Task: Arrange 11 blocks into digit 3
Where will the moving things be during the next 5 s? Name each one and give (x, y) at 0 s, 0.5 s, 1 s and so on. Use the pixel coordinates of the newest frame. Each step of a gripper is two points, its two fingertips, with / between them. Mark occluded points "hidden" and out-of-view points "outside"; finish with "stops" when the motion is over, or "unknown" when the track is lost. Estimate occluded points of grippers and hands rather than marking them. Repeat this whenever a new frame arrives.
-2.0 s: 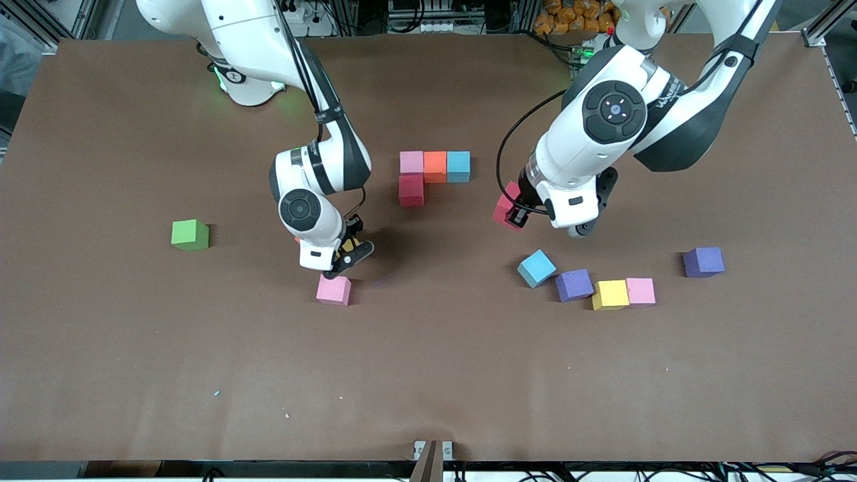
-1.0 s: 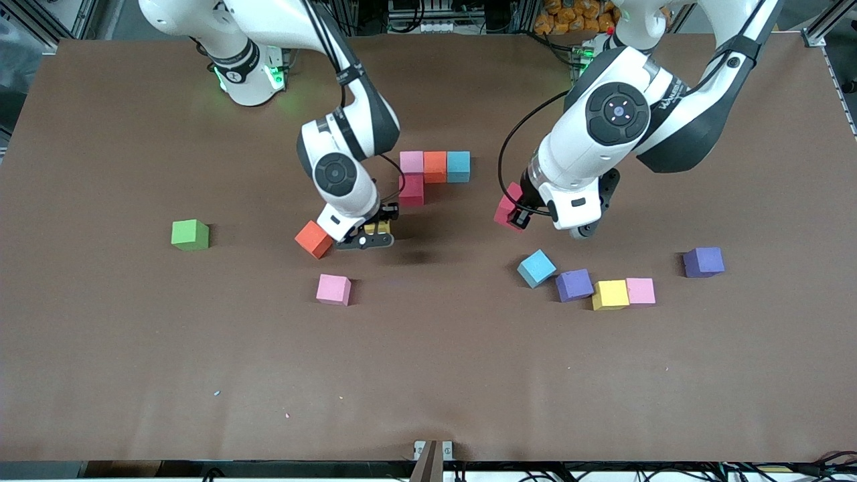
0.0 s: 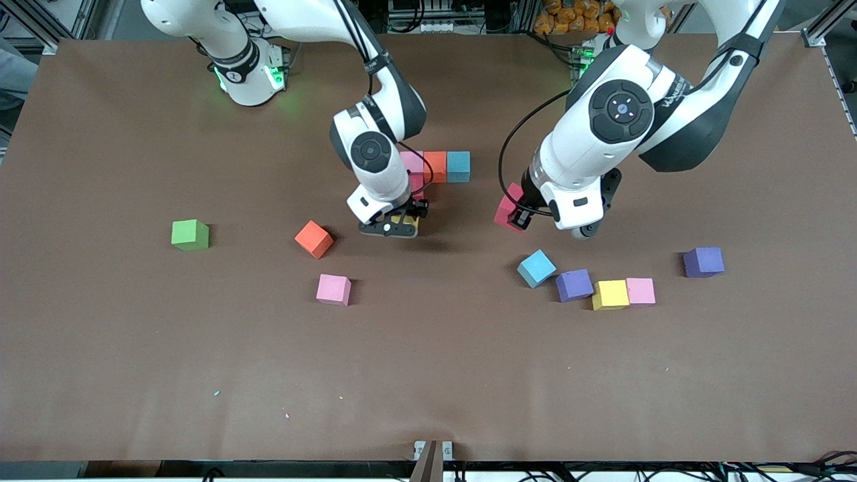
robot's right gripper: (395, 216)/(415, 218) (396, 216)/(415, 217) (399, 215)/(418, 215) (400, 214)/(419, 215) (400, 214)/(419, 214) (402, 212)/(421, 212) (402, 212)/(421, 212) (402, 212)/(421, 212) (394, 210)/(428, 211) (399, 207)/(434, 207) (379, 214)/(415, 208)

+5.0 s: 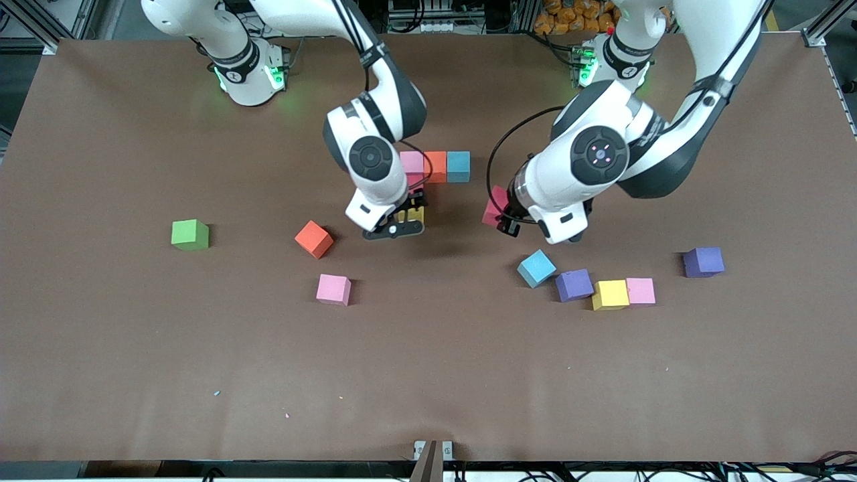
crimson block: (498, 206) (463, 210) (458, 213) (454, 212) (449, 211) (443, 210) (440, 210) stops
orange block: (313, 238) (313, 238) (313, 238) (313, 238) (314, 239) (316, 240) (316, 239) (318, 237) (321, 235) (325, 233) (338, 229)
robot's left gripper: (502, 219)/(509, 196) (466, 221)/(469, 199) (462, 223)/(463, 202) (458, 222)/(458, 201) (453, 220)/(452, 200) (443, 215)/(443, 196) (443, 218)/(442, 199) stops
robot's right gripper: (380, 212)/(416, 207) (343, 236)/(374, 216) (323, 241)/(351, 217) (308, 236)/(335, 212) (296, 245)/(322, 220) (293, 247)/(318, 222) (297, 247)/(322, 222) (303, 246)/(325, 224) (305, 245)/(321, 229) (315, 235)/(331, 221) (327, 225)/(347, 216)

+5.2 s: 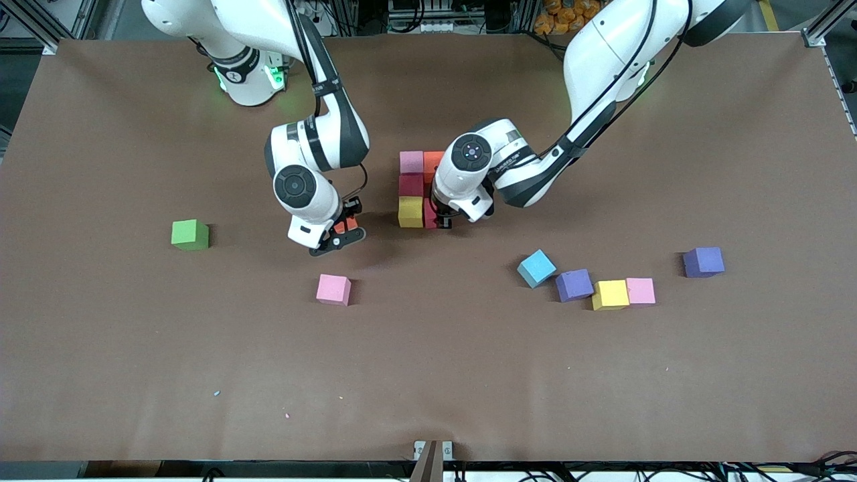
orange block: (343, 228) (345, 229) (346, 229) (348, 229) (351, 228) (351, 228) (354, 225) (361, 225) (372, 236) (387, 242) (400, 243)
robot's left gripper: (439, 220)/(437, 202) (438, 221)/(437, 202) (438, 221)/(437, 203) (438, 221)/(437, 203) (438, 222)/(436, 204) (437, 227)/(435, 201) (436, 232)/(434, 200) (439, 231)/(439, 198) (462, 235)/(470, 200) (497, 259)/(512, 224) (514, 274)/(535, 242)
robot's right gripper: (330, 224)/(350, 216) (331, 222)/(352, 216) (333, 221)/(354, 216) (335, 220)/(356, 215) (338, 219)/(359, 214) (338, 218)/(359, 214) (340, 217)/(361, 213) (348, 215)/(369, 213) (360, 226)/(382, 226) (380, 236)/(402, 239) (393, 234)/(415, 237)

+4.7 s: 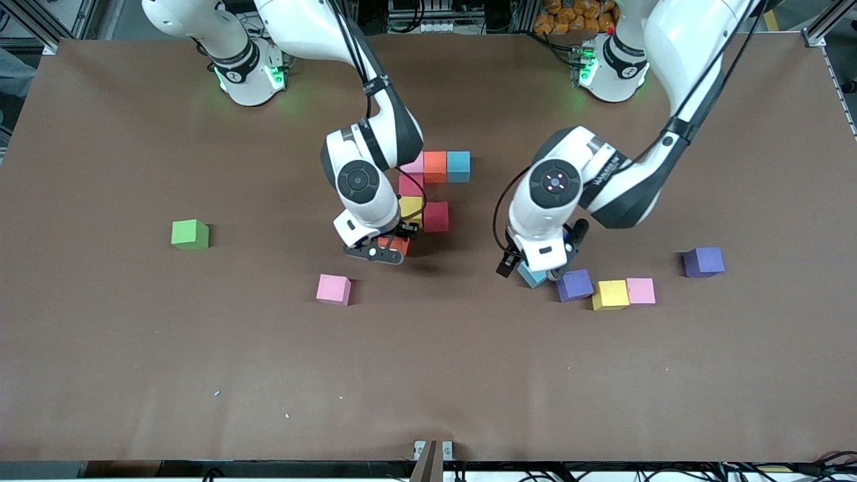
orange block: (394, 244) (403, 242) (409, 239) stops
light blue block: (537, 268) (537, 268) (537, 268) (537, 268) (537, 268) (537, 268) (537, 268) (535, 266) (525, 259) (513, 251) (494, 239)
robot's left gripper: (507, 267)/(525, 233) (516, 281)/(537, 250) (522, 285)/(546, 257) (526, 282)/(550, 254) (535, 282)/(559, 255) (533, 283)/(557, 256) (525, 279)/(548, 254) (528, 275)/(541, 259) (518, 267)/(529, 248) (512, 260)/(513, 239) (493, 250)/(489, 230)
robot's right gripper: (385, 234)/(406, 238) (393, 235)/(414, 238) (400, 234)/(421, 235) (398, 235)/(419, 236) (400, 233)/(421, 233) (399, 233)/(421, 233) (399, 233)/(421, 233) (393, 231)/(428, 231) (396, 231)/(431, 231) (374, 240)/(411, 238) (337, 266)/(376, 267)

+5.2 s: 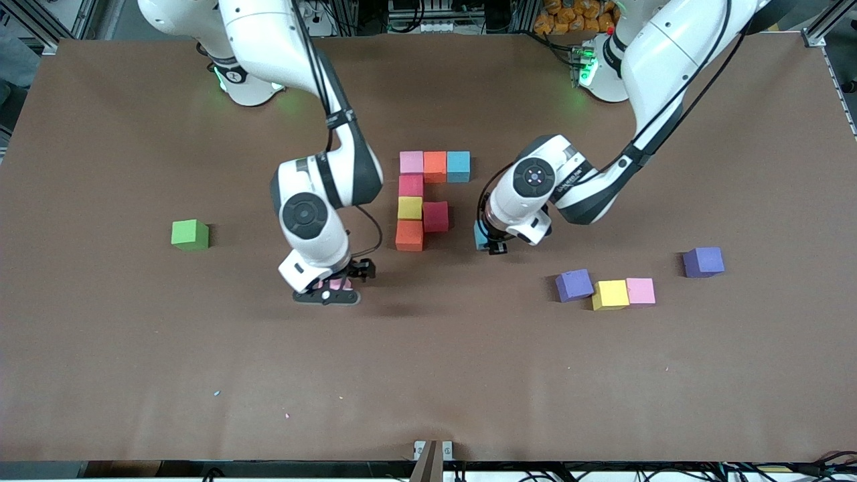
light blue block: (487, 234) (472, 225) (469, 221) (467, 221) (464, 220) stops
pink block: (333, 289) (334, 290) (335, 294) (338, 293) (355, 288) (377, 278) (390, 271) (403, 263) stops
robot's left gripper: (488, 245)/(484, 225) (473, 235)/(469, 215) (469, 231)/(466, 212) (467, 232)/(464, 213) stops
robot's right gripper: (323, 279)/(361, 280) (305, 295)/(343, 296) (319, 291)/(355, 293) (319, 294)/(349, 296) (344, 287)/(367, 287) (371, 276)/(393, 276) (392, 263)/(414, 265) stops

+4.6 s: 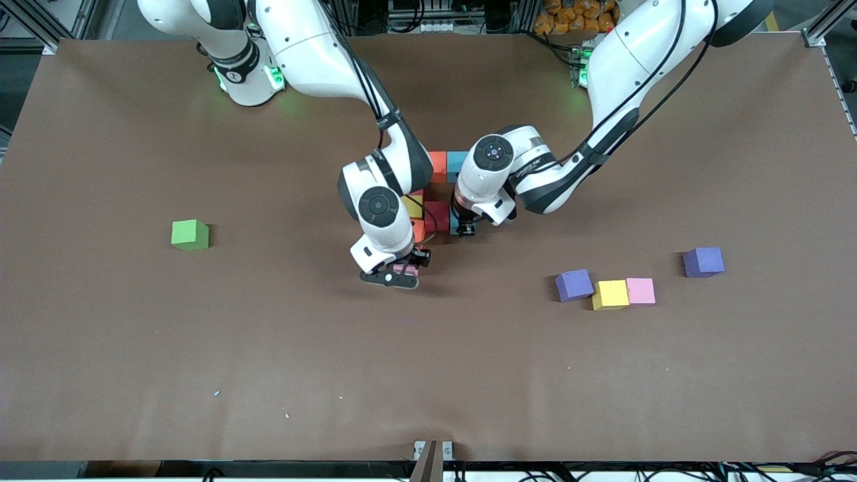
robot's left gripper: (461, 230)/(459, 211) (461, 230)/(459, 211) (458, 228)/(456, 209) (458, 229)/(456, 210) (459, 235)/(455, 204) (460, 236)/(457, 204) (466, 233)/(466, 200) (490, 247)/(496, 213) (525, 269)/(543, 235) (547, 283)/(577, 259) (560, 283)/(596, 270)
robot's right gripper: (394, 264)/(416, 267) (396, 263)/(418, 265) (397, 262)/(420, 263) (395, 263)/(418, 264) (395, 263)/(418, 264) (396, 262)/(419, 263) (399, 261)/(422, 262) (398, 260)/(424, 261) (397, 261)/(431, 262) (397, 259)/(433, 258) (370, 248)/(409, 246)

